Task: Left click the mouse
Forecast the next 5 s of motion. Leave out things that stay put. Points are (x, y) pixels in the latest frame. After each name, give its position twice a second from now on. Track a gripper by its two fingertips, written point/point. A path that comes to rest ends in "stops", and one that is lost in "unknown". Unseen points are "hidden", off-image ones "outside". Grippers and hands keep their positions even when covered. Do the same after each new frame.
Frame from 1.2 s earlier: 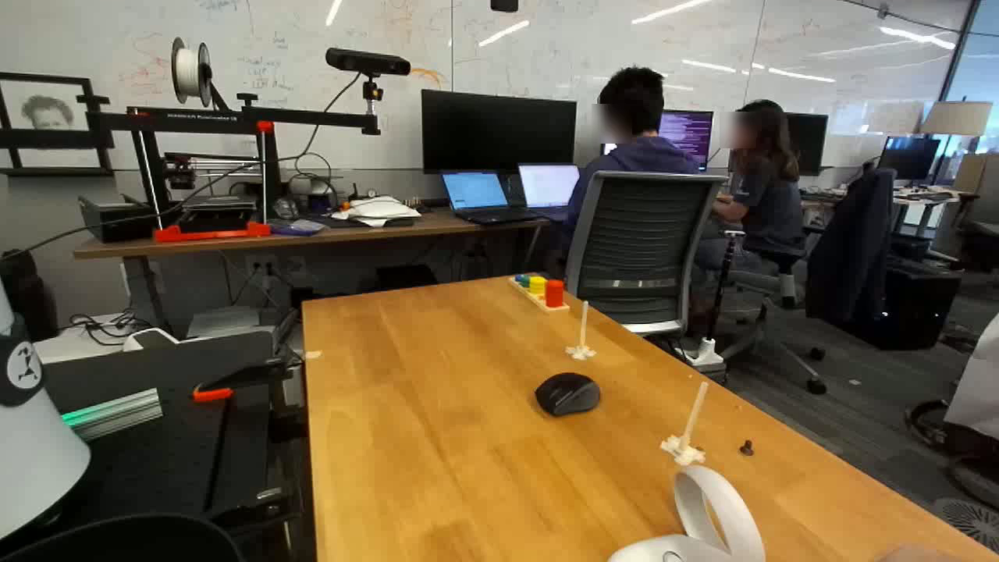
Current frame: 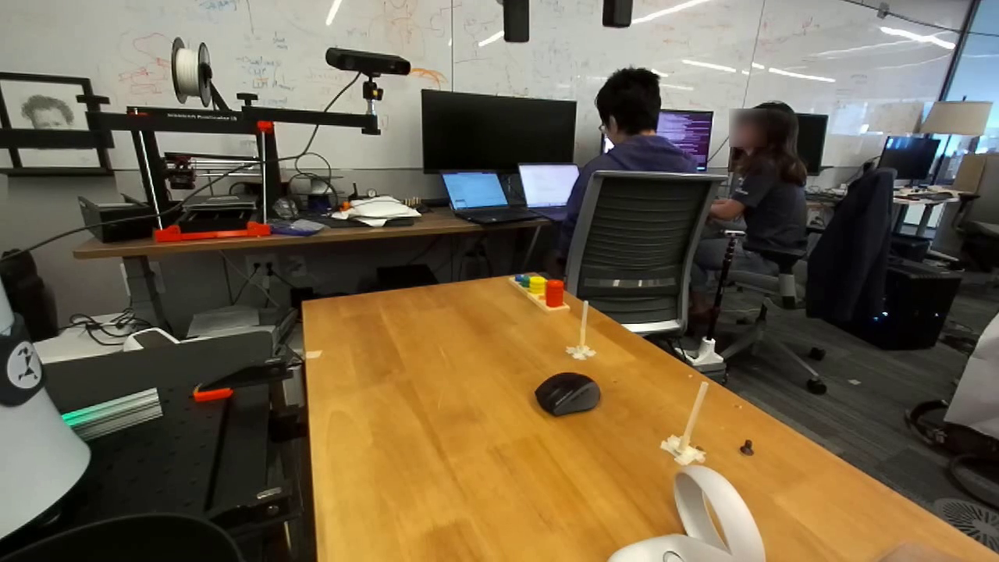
gripper: (617, 25)/(521, 42) (579, 137)/(507, 138) (536, 215)/(511, 212) (521, 267)/(518, 267) (525, 316)/(522, 316) (533, 352)/(530, 351) (553, 371)/(551, 370) (549, 390)/(547, 389) (556, 413)/(553, 412) (559, 410)/(557, 409) (601, 330)/(599, 330)

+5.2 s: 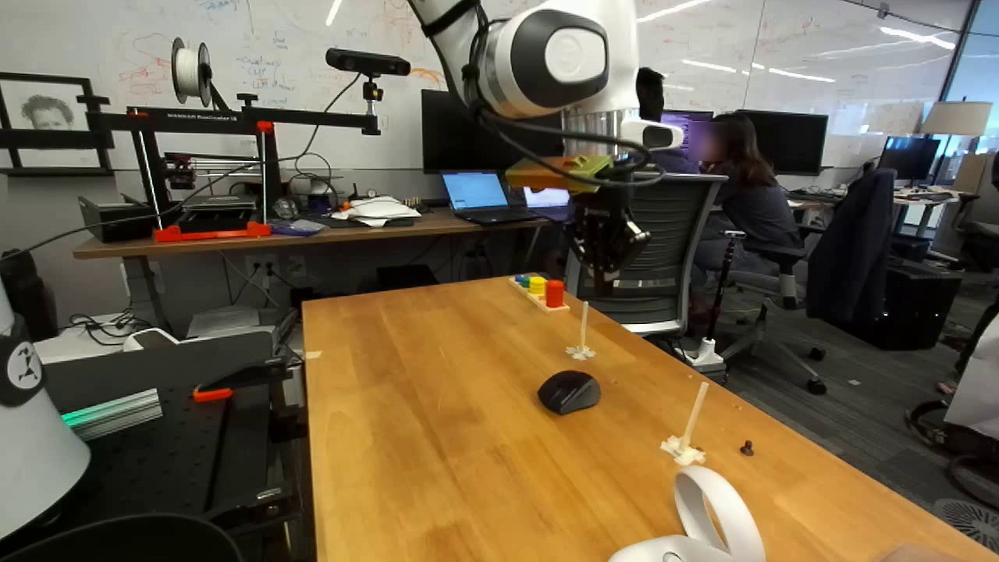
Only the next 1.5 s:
gripper: (606, 298)/(603, 297) (605, 222)/(600, 221) (584, 168)/(574, 166) (575, 147)/(522, 134)

